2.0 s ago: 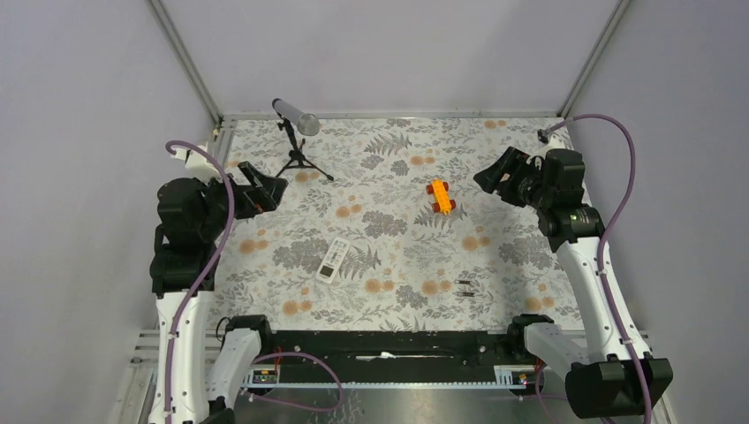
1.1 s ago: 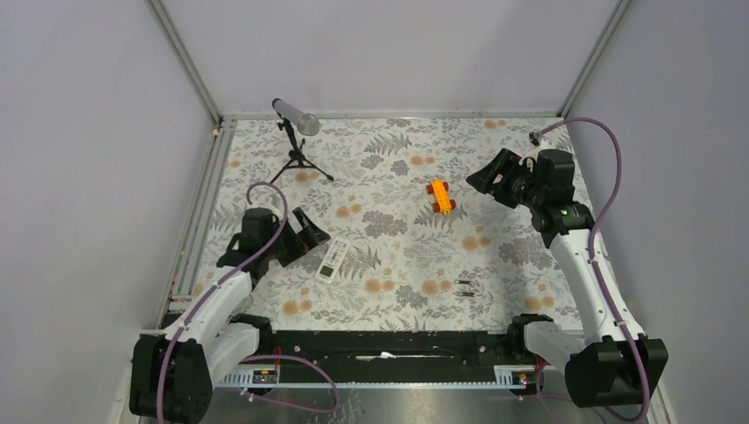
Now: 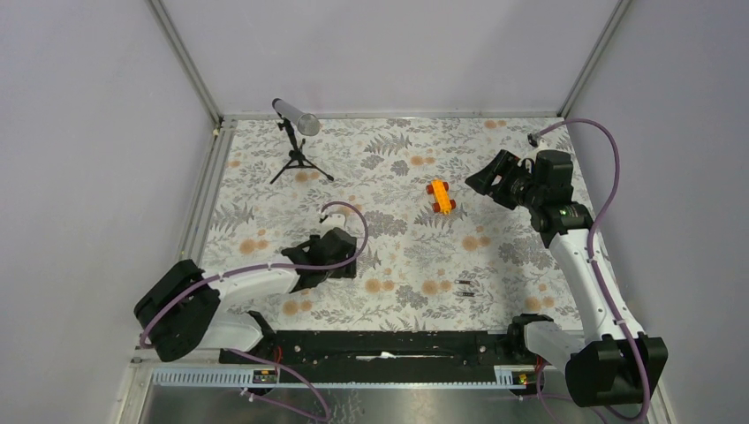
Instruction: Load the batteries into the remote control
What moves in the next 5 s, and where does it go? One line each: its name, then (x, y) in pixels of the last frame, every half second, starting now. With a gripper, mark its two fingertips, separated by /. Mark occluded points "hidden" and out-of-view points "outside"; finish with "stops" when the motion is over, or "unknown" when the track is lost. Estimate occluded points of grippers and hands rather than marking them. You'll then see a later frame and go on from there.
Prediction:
white remote control: hidden hidden (379, 230) (375, 229) (375, 238) (378, 242) (382, 241) (384, 241) (380, 234) (370, 214) (369, 204)
robot's left gripper: (330, 264)/(351, 265) (347, 257)/(363, 260) (366, 231)/(376, 235) (366, 234)/(372, 236) (369, 243)/(373, 243) (375, 254)/(377, 253) (378, 248)/(379, 248) (380, 248)/(380, 247) (380, 245)/(380, 244) (346, 196)/(358, 203) (354, 202)/(360, 200)
robot's right gripper: (466, 180)/(484, 189) (455, 184)/(471, 191) (407, 208)/(418, 202) (390, 203)/(392, 176) (389, 242)/(377, 209) (390, 256)/(376, 228) (388, 251)/(380, 238) (394, 255)/(383, 234) (389, 246)/(384, 235) (375, 215)/(374, 209) (379, 191)/(380, 190)

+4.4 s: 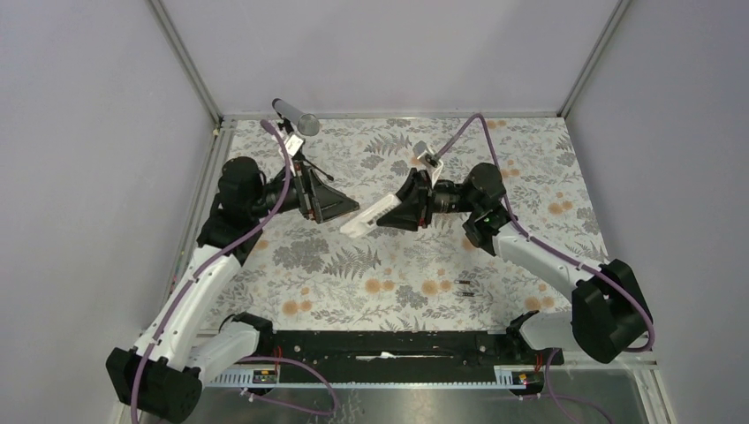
white remote control: (370, 216) (369, 206) (369, 196) (370, 195) (370, 200) (371, 203) (371, 204) (374, 205) (374, 204) (373, 202) (372, 209)
white battery cover: (379, 211) (379, 202) (379, 193) (381, 193) (382, 200) (382, 204) (382, 204) (383, 205) (384, 204) (383, 201) (382, 209)
robot's left gripper: (347, 195)/(359, 203) (351, 200)/(359, 200) (359, 197)/(361, 194) (361, 195)/(362, 194) (361, 201)/(362, 202) (361, 206)/(362, 207) (362, 204)/(363, 205) (364, 206)/(366, 206) (365, 206)/(366, 205) (366, 204)/(367, 203) (365, 212)/(368, 211)
robot's right gripper: (376, 221)/(375, 214) (380, 193)/(381, 192) (372, 192)/(372, 194) (371, 194)/(370, 198) (417, 182)/(423, 186) (404, 199)/(408, 198) (390, 205)/(393, 205) (393, 203)/(395, 203) (392, 201)/(395, 202) (391, 198)/(393, 198) (390, 206)/(392, 207)

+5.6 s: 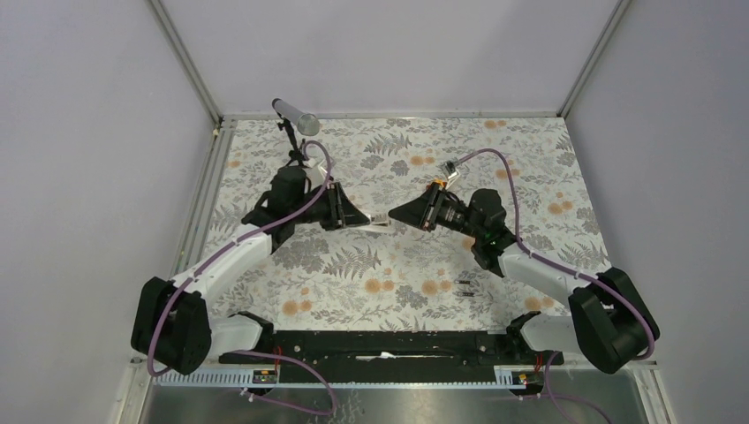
white remote control: (369, 223) (363, 227) (357, 231) (356, 230) (355, 227) (353, 227) (351, 227) (351, 226) (352, 228) (368, 240) (369, 252)
white battery cover: (382, 219) (420, 277) (459, 335) (460, 336) (460, 336) (461, 336) (462, 335) (446, 311) (418, 281) stops
robot's left gripper: (366, 222)/(369, 220) (361, 227)/(366, 226) (357, 230)/(362, 230) (357, 230)/(361, 230) (354, 228)/(359, 227) (352, 227)/(357, 226) (351, 227)/(356, 227) (350, 226)/(355, 226) (351, 228)/(356, 228) (363, 240)/(366, 242) (364, 253)/(365, 256)
robot's right gripper: (389, 212)/(390, 213) (392, 223)/(396, 224) (400, 239)/(415, 242) (428, 267)/(454, 269) (451, 309)/(481, 314) (450, 323)/(473, 327) (459, 325)/(468, 326) (440, 298)/(448, 299) (406, 269)/(432, 270) (382, 247)/(398, 232) (379, 268)/(376, 253)

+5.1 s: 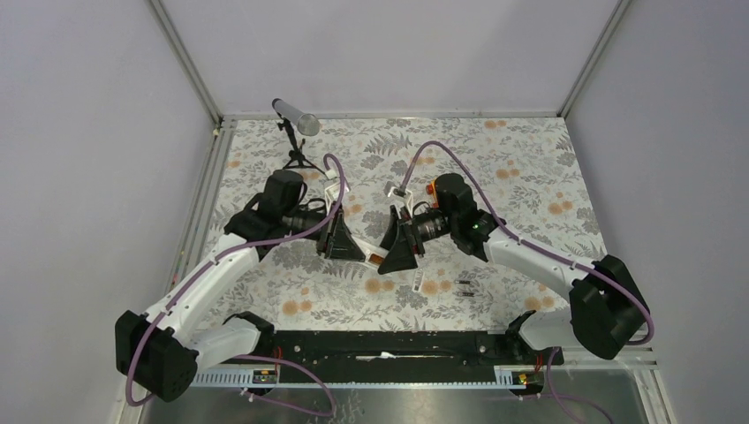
white remote control: (370, 254) (369, 250) (364, 235) (361, 219) (360, 216) (359, 215) (355, 215) (357, 215) (357, 216) (357, 219) (357, 223)
robot's left gripper: (365, 253)/(366, 256) (363, 242)/(367, 254) (363, 207)/(371, 207) (364, 194)/(367, 194) (367, 197)/(368, 196) (365, 197)/(366, 197) (366, 203)/(367, 203) (370, 201)/(370, 202) (360, 197)/(361, 199) stops
robot's right gripper: (378, 271)/(374, 258) (370, 264)/(369, 260) (360, 238)/(360, 235) (356, 224)/(356, 223) (355, 223)/(355, 222) (356, 224)/(357, 221) (378, 224)/(384, 218) (357, 237)/(358, 235) (356, 231)/(355, 231) (357, 238)/(356, 238) (358, 243)/(357, 242)

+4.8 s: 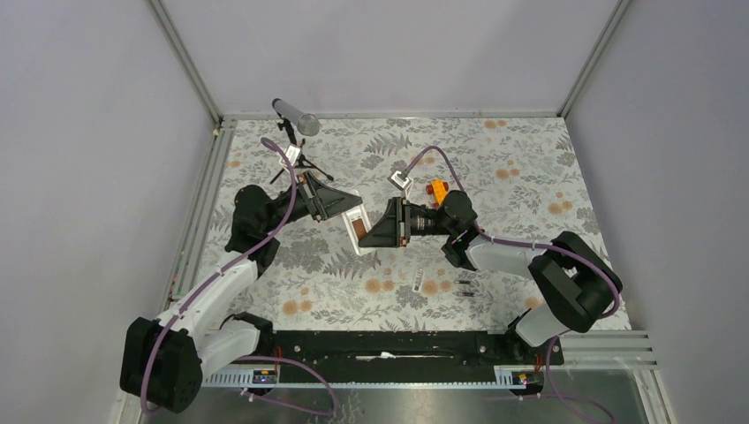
white remote control: (357, 223) (357, 223) (357, 223) (349, 223) (341, 225) (339, 226) (339, 223) stops
robot's left gripper: (360, 197)/(361, 197) (360, 199)/(361, 199) (362, 203)/(363, 203) (358, 201)/(360, 201) (344, 207)/(348, 206) (343, 207)/(347, 206) (343, 204)/(347, 204) (343, 202)/(347, 201) stops
robot's right gripper: (358, 242)/(357, 242) (358, 243)/(357, 243) (357, 241)/(356, 241) (368, 228)/(372, 228) (423, 248)/(442, 247) (446, 272)/(464, 269) (451, 281)/(468, 278) (459, 281)/(466, 281) (462, 283)/(471, 284) (460, 283)/(479, 283) (456, 269)/(473, 271)

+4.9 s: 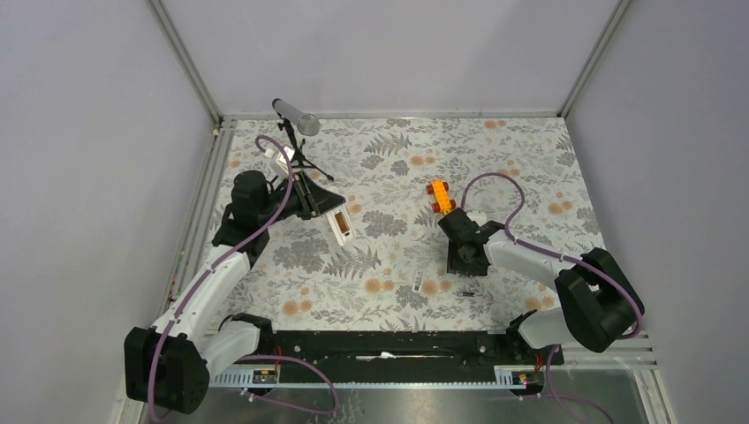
white remote control: (338, 218) (338, 217) (338, 217) (336, 215) (335, 214) (335, 215) (339, 215) (349, 215) (358, 215) (363, 215) (365, 217)
small black battery: hidden hidden hidden (437, 247) (437, 248) (435, 248) (423, 243) (404, 233) (384, 222) (373, 217) (371, 219)
robot's left gripper: (340, 198)/(343, 198) (340, 197)/(343, 196) (341, 197)/(344, 196) (337, 194)/(340, 194) (335, 193)/(338, 193) (334, 193)/(337, 192) (338, 199)/(341, 198) (360, 199)/(363, 199) (366, 195)/(369, 194) stops
robot's right gripper: (456, 271)/(473, 272) (452, 264)/(467, 267) (428, 241)/(450, 252) (422, 242)/(446, 241) (428, 245)/(440, 241) (430, 247)/(436, 245) (426, 242)/(428, 241) (397, 202)/(398, 201) (377, 207)/(377, 206) (371, 213)/(372, 212) (370, 213)/(371, 212)

